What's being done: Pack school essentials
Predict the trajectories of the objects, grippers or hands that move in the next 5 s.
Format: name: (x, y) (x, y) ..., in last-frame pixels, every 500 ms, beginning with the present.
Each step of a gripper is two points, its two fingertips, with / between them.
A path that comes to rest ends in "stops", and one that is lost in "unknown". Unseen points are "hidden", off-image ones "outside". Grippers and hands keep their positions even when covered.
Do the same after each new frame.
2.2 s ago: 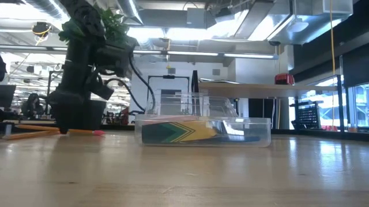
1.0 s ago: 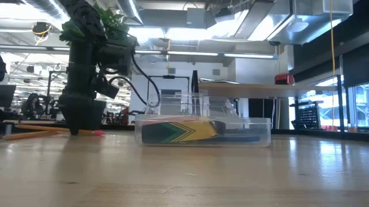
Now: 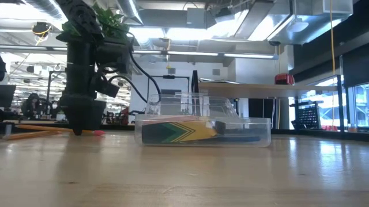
pencil with pink eraser cap: (60, 129) (60, 129) (60, 129) (60, 127) (59, 126) (51, 120) (46, 116) (91, 82) (142, 44) (174, 60) (190, 80)
robot's left gripper: (77, 129)/(73, 138) (77, 131)/(74, 137) (76, 134)/(75, 137) (76, 135)/(75, 136) (81, 130)/(81, 130) (75, 123)/(75, 123) (65, 124)/(65, 124) (113, 87)/(113, 87) (166, 28)/(166, 28) (204, 41)/(204, 41) (210, 78)/(210, 78)

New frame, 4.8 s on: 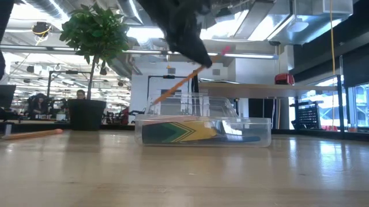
pencil with pink eraser cap: (190, 77) (191, 85) (192, 92) (193, 93) (195, 99) (202, 120) (206, 128) stops
robot's left gripper: (210, 64)/(210, 64) (209, 83)/(209, 83) (210, 84)/(210, 84) (209, 87)/(209, 87) (209, 87)/(209, 87) (209, 87)/(210, 86) (188, 74)/(189, 73) (109, 53)/(112, 51) (46, 51)/(51, 52) (35, 76)/(41, 77) (37, 77)/(43, 79)

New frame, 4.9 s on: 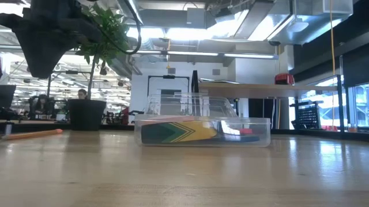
robot's left gripper: (37, 77)/(43, 79) (39, 78)/(46, 79) (37, 77)/(56, 80) (14, 109)/(43, 115) (17, 130)/(47, 133) (20, 136)/(49, 138) (23, 137)/(47, 138) (27, 137)/(42, 138) (32, 137)/(38, 138) (36, 137)/(36, 137) (36, 136)/(36, 136)

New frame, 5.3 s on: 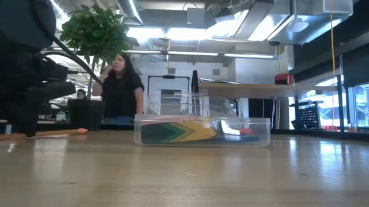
pencil with orange eraser cap: (40, 134) (56, 114) (101, 67) (144, 58) (186, 65) (194, 94) (194, 104) (194, 115) stops
robot's left gripper: (31, 136)/(31, 136) (52, 115)/(52, 115) (90, 69)/(90, 69) (130, 58)/(130, 58) (172, 68)/(172, 68) (177, 101)/(177, 101) (178, 116)/(178, 116) (179, 115)/(179, 116) (178, 116)/(179, 116) (178, 115)/(179, 116) (189, 87)/(191, 86)

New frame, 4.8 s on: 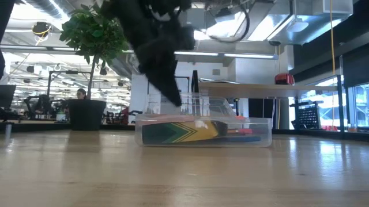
pencil with orange eraser cap: (195, 117) (195, 117) (195, 117) (195, 117) (195, 117) (194, 119) (193, 124) stops
robot's left gripper: (179, 106)/(180, 106) (212, 73)/(214, 71) (215, 109)/(216, 110) (220, 107)/(222, 109) (217, 110)/(218, 112) (213, 113)/(214, 115) (212, 114)/(213, 116) (187, 101)/(187, 102) (157, 108)/(154, 112) (156, 111)/(154, 115) (163, 105)/(161, 109)

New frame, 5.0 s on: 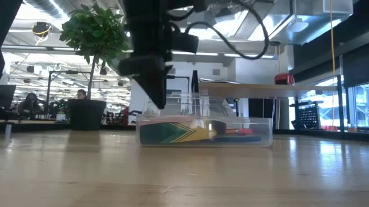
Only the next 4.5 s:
robot's left gripper: (163, 105)/(161, 109) (168, 75)/(167, 77) (116, 51)/(112, 50) (83, 9)/(74, 3) outside outside outside outside stops

